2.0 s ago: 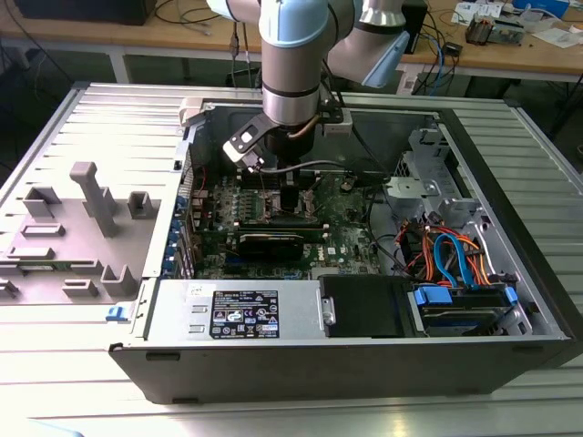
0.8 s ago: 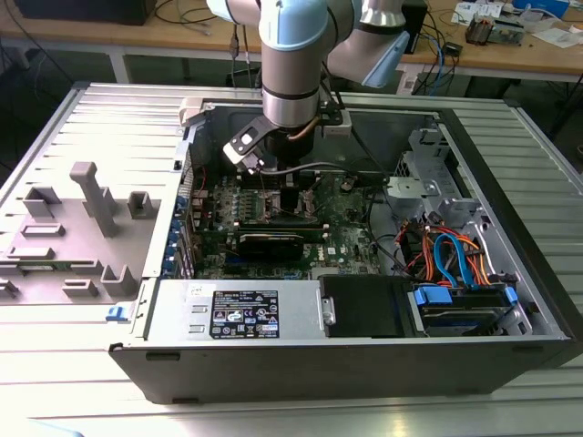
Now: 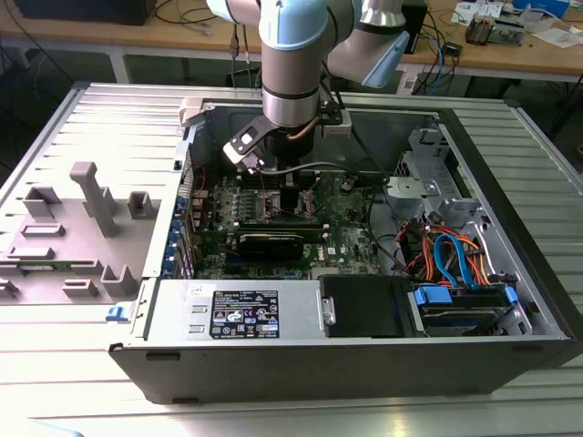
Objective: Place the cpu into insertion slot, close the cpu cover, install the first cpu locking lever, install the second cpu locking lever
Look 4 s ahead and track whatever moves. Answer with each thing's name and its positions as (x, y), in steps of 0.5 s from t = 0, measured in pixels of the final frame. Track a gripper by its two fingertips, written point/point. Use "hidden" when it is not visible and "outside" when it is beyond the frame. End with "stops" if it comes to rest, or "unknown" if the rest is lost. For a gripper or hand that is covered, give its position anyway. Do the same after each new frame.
gripper: (287, 214)/(286, 191) (288, 211)/(287, 188) (288, 211)/(287, 188) (287, 206)/(287, 195) (287, 201)/(287, 200) stops

